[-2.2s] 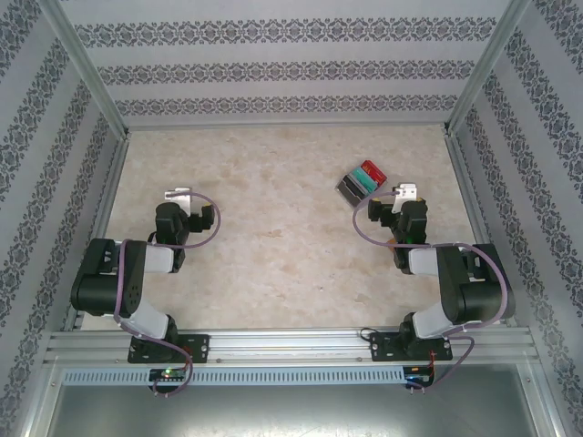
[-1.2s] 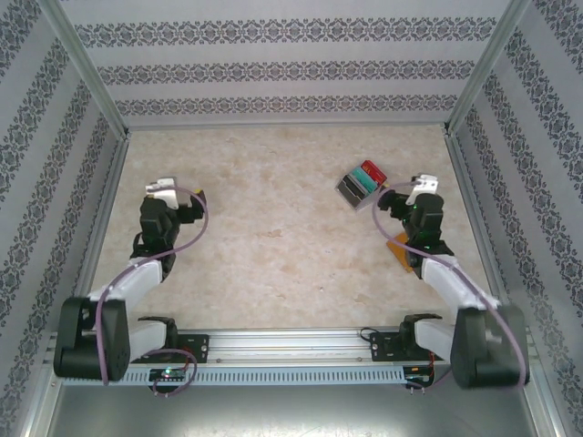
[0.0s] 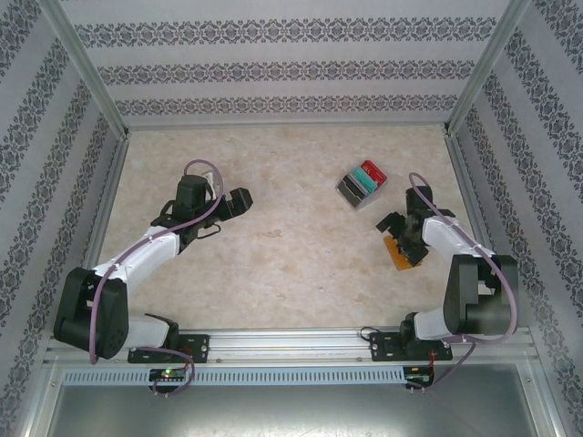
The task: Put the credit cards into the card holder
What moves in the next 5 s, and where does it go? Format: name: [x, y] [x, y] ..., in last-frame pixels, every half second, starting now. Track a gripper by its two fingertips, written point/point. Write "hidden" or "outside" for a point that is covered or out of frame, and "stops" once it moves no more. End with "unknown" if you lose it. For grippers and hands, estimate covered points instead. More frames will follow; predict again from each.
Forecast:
orange card holder: [402, 251] [361, 250] [333, 250] [320, 261] [312, 266] [312, 266] [313, 265] stops
robot's left gripper: [225, 207]/[249, 198] [223, 206]/[249, 197] [253, 213]/[275, 206] [275, 228]/[292, 219] [293, 243]/[308, 235] [293, 252]/[305, 245] [301, 254]/[308, 250] [305, 252]/[307, 251] [306, 248]/[307, 248] [306, 250]/[306, 249] [304, 253]/[304, 253]
robot's right gripper: [384, 232]/[405, 256] [328, 235]/[345, 255] [340, 228]/[355, 236] [320, 253]/[331, 258] [328, 254]/[333, 257] [325, 265]/[327, 266] [325, 267]/[326, 268] [323, 263]/[331, 266] [314, 263]/[328, 266] [331, 258]/[336, 259] [343, 265]/[349, 266]

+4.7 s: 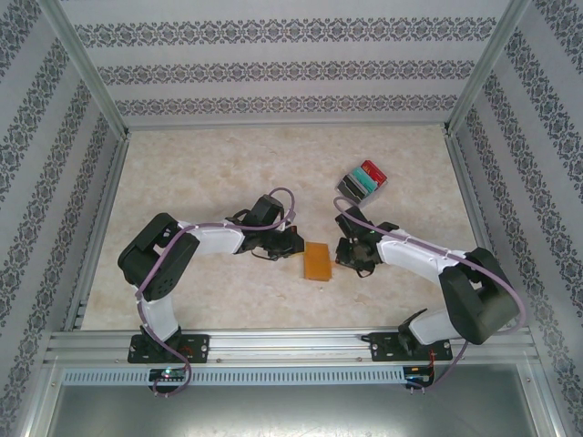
orange card holder: [317, 261] [314, 262] [311, 262] [311, 262] [310, 262] [306, 262] [299, 261] stops
clear box of cards: [362, 185] [362, 185] [362, 185] [362, 185] [362, 185] [362, 185] [362, 185] [362, 185] [362, 185] [345, 190] [325, 197]
black credit card: [349, 193] [349, 193] [349, 193] [349, 193] [349, 193] [349, 193] [349, 193] [349, 193] [349, 193] [333, 196] [312, 199]
robot's left gripper: [305, 251]/[305, 251] [301, 251]/[304, 250] [282, 239]/[298, 236] [276, 229]/[292, 226] [277, 230]/[293, 226] [286, 239]/[295, 236] [281, 234]/[291, 231] [297, 209]/[314, 204] [303, 209]/[320, 204] [300, 207]/[318, 202] [293, 200]/[307, 195]
robot's right gripper: [343, 261]/[349, 263] [339, 266]/[346, 267] [336, 255]/[346, 256] [316, 250]/[323, 251] [324, 263]/[333, 266] [315, 259]/[321, 261] [306, 250]/[314, 253] [373, 163]/[393, 174] [368, 154]/[388, 167] [354, 165]/[370, 179] [324, 182]/[341, 193]

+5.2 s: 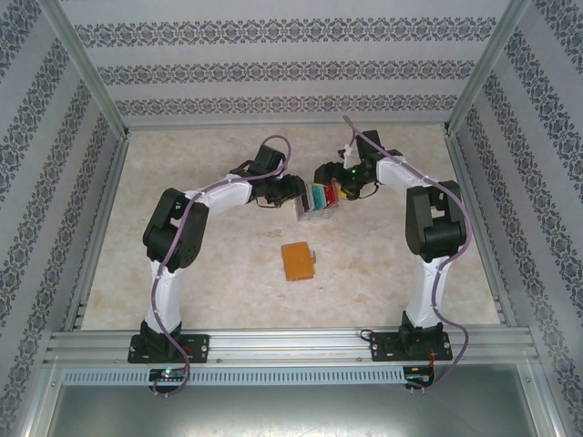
robot's left gripper: [292, 198]/[303, 192] [289, 200]/[299, 195] [267, 204]/[276, 197] [261, 204]/[271, 196] stops
robot's right gripper: [315, 183]/[333, 194] [324, 177]/[345, 184] [303, 182]/[317, 180] [303, 193]/[315, 190] [304, 194]/[315, 191] [304, 199]/[315, 194] [307, 195]/[317, 191] [309, 195]/[318, 192] [311, 195]/[319, 192] stops

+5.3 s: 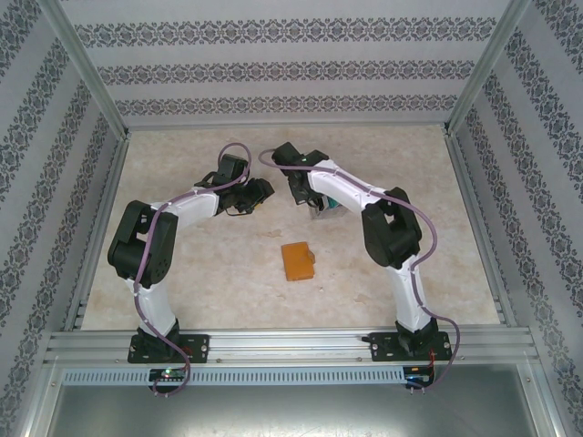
black credit card: [315, 199] [317, 199] [305, 232] [307, 252] [313, 253] stops
robot's left gripper: [262, 201]/[271, 194] [263, 202]/[273, 194] [260, 214]/[270, 206] [264, 227]/[275, 220] [272, 234]/[286, 228] [271, 241]/[289, 237] [275, 243]/[294, 240] [275, 245]/[296, 241] [278, 248]/[302, 245] [275, 247]/[302, 247] [274, 250]/[297, 251]
robot's right gripper: [316, 192]/[316, 192] [312, 189]/[312, 189] [307, 217]/[307, 217] [308, 245]/[308, 245] [322, 248]/[322, 248] [322, 251]/[322, 251] [322, 252]/[322, 252] stops

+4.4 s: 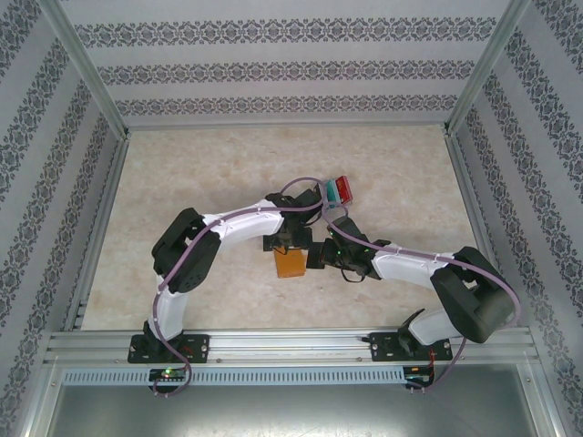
orange card holder: [290, 259] [289, 260] [289, 261] [269, 273] [260, 279] [260, 279] [263, 278] [269, 273] [273, 267] stops
black credit card: [315, 255] [315, 255] [315, 255] [315, 255] [309, 251] [291, 254] [287, 259] [297, 262] [306, 265] stops
robot's left gripper: [275, 247]/[302, 247] [273, 250]/[298, 251] [269, 246]/[293, 246] [254, 257]/[273, 257] [250, 255]/[262, 255] [223, 257]/[242, 250] [238, 274]/[259, 264] [262, 259]/[282, 251] [255, 246]/[283, 241] [256, 257]/[288, 260] [256, 259]/[287, 263]
robot's right gripper: [325, 254]/[325, 254] [325, 255]/[325, 255] [326, 255]/[326, 255] [326, 254]/[326, 254] [322, 252]/[322, 252] [284, 244]/[284, 244] [292, 255]/[292, 255] [306, 259]/[306, 259] [313, 261]/[313, 261] stops

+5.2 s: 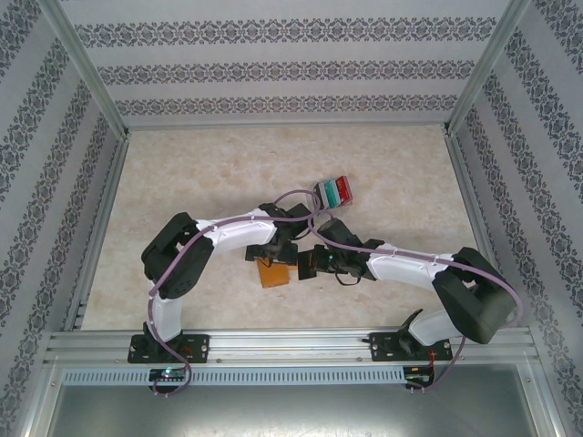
robot's left gripper: [256, 258]/[284, 262] [248, 253]/[270, 256] [250, 261]/[282, 263] [255, 261]/[284, 262] [253, 259]/[275, 261] [251, 261]/[272, 262] [283, 252]/[297, 250] [286, 264]/[297, 261] [290, 266]/[298, 264] [296, 267]/[302, 265] [300, 259]/[300, 259]

